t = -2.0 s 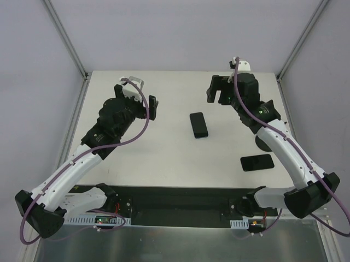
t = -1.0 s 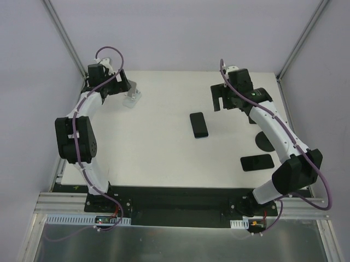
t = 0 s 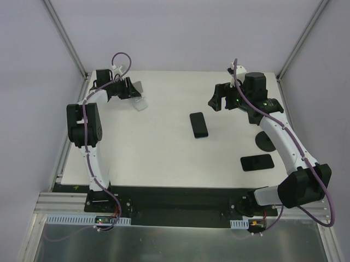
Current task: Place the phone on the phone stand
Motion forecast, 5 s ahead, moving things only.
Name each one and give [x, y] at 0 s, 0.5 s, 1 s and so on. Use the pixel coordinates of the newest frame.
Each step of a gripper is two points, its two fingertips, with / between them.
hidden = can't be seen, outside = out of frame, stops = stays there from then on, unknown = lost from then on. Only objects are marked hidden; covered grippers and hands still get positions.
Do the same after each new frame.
silver phone stand: [139, 97] [143, 100] [143, 100] [143, 100] [143, 100] [145, 103] [155, 119] [166, 135] [167, 138] [165, 141] [149, 141]
robot's left gripper: [138, 95]/[141, 94] [142, 97]/[148, 96] [141, 103]/[151, 98] [142, 99]/[146, 96] [141, 96]/[144, 93] [143, 95]/[143, 95] [150, 112]/[151, 112] [160, 128]/[161, 128] [160, 129]/[161, 129] [162, 129]/[162, 129] [138, 137]/[139, 137]
robot's right gripper: [209, 103]/[225, 99] [209, 105]/[224, 101] [208, 106]/[224, 102] [209, 105]/[225, 102] [209, 106]/[226, 102] [210, 105]/[227, 102] [211, 106]/[228, 103] [210, 108]/[226, 105] [203, 113]/[218, 108] [193, 120]/[209, 116] [185, 123]/[201, 118]

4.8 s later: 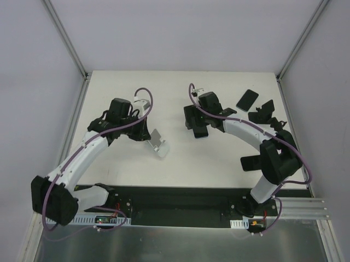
silver phone stand: [158, 144] [131, 136] [117, 114] [111, 108] [110, 107] [108, 101] [118, 93] [127, 88] [129, 91] [129, 91] hidden
robot's left gripper: [150, 137]/[151, 137] [124, 131]/[125, 131] [108, 101]/[109, 102] [101, 101]/[101, 100] [101, 99]/[101, 99] [98, 95]/[98, 95] [108, 79]/[108, 79] [121, 81]/[122, 81] [113, 79]/[125, 81] [109, 75]/[126, 71] [138, 99]/[155, 100]
robot's right gripper: [187, 124]/[203, 120] [185, 122]/[200, 116] [185, 124]/[199, 119] [187, 121]/[201, 117] [186, 121]/[201, 117] [186, 120]/[200, 117] [185, 121]/[199, 117] [184, 122]/[198, 118] [184, 122]/[198, 118] [193, 123]/[208, 119] [195, 123]/[211, 120]

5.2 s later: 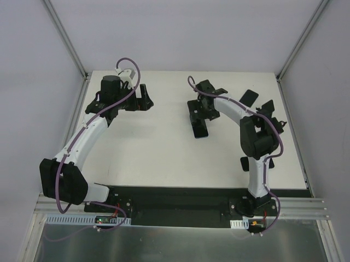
black phone with blue edge: [199, 125] [199, 125] [199, 125] [199, 125] [195, 129] [184, 132] [179, 133] [165, 120] [130, 84] [118, 76] [122, 78]
robot's left gripper: [136, 103]/[154, 104] [137, 103]/[154, 104] [138, 104]/[155, 105] [140, 105]/[157, 106] [153, 118]/[165, 116] [163, 125]/[172, 119] [171, 125]/[173, 123] [168, 120]/[169, 120] [126, 81]/[127, 82] [115, 71]/[116, 71] [119, 74]/[120, 74]
robot's right gripper: [194, 123]/[210, 120] [191, 126]/[207, 122] [193, 126]/[207, 123] [193, 126]/[205, 124] [189, 129]/[200, 126] [178, 132]/[187, 126] [173, 133]/[181, 126] [174, 132]/[183, 124] [181, 120]/[191, 114] [180, 122]/[189, 116] [179, 122]/[187, 116]

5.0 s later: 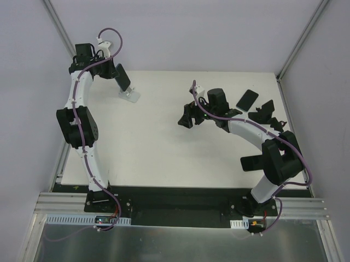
robot's left gripper: [118, 73]/[119, 73] [120, 76]/[121, 76] [121, 78]/[122, 78] [120, 76]/[122, 77] [107, 75]/[123, 76] [106, 100]/[124, 90] [148, 108]/[165, 107] [164, 118]/[179, 119] [170, 119]/[183, 119] stops
robot's right gripper: [179, 122]/[187, 116] [178, 121]/[187, 115] [178, 121]/[187, 115] [178, 121]/[186, 115] [177, 121]/[186, 115] [178, 120]/[188, 114] [183, 119]/[196, 113] [203, 116]/[219, 115] [232, 109]/[252, 113] [269, 132]/[283, 144] [274, 131]/[284, 139]

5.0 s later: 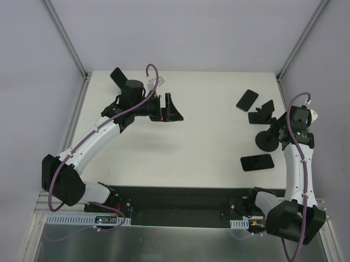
black round-base phone stand: [270, 136] [270, 135] [249, 137] [222, 140] [195, 143] [194, 139] stops
robot's left gripper: [171, 117]/[183, 118] [171, 117]/[184, 118] [171, 118]/[183, 119] [167, 113]/[180, 116] [165, 112]/[177, 114] [166, 116]/[177, 114] [164, 113]/[174, 110] [173, 119]/[182, 118] [176, 122]/[185, 121] stops
robot's right gripper: [274, 131]/[284, 139] [277, 129]/[282, 132] [271, 129]/[273, 130] [216, 132]/[219, 131] [204, 134]/[206, 133] [198, 132]/[208, 128] [218, 131]/[239, 130] [247, 147]/[264, 159] [252, 156]/[262, 173] [253, 154]/[260, 171] [253, 157]/[258, 170]

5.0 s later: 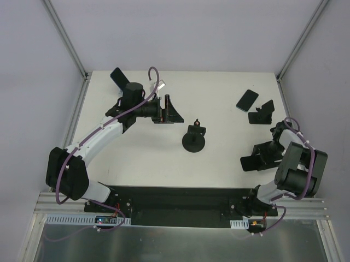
black phone: [257, 163] [252, 161] [246, 154] [235, 135] [207, 121] [189, 120] [181, 121] [179, 121] [173, 120] stops
robot's left gripper: [175, 121]/[184, 120] [175, 121]/[184, 120] [174, 122]/[184, 121] [178, 121]/[187, 123] [177, 114]/[183, 125] [183, 120]/[186, 125] [186, 124]/[188, 127] [185, 126]/[185, 126] [170, 114]/[171, 115] stops
robot's right gripper: [253, 157]/[258, 170] [247, 156]/[256, 167] [240, 149]/[252, 158] [235, 128]/[249, 130] [194, 133]/[209, 126] [186, 134]/[200, 126] [180, 136]/[194, 127] [181, 138]/[200, 126] [214, 138]/[233, 135] [203, 136]/[212, 136] [201, 135]/[206, 134]

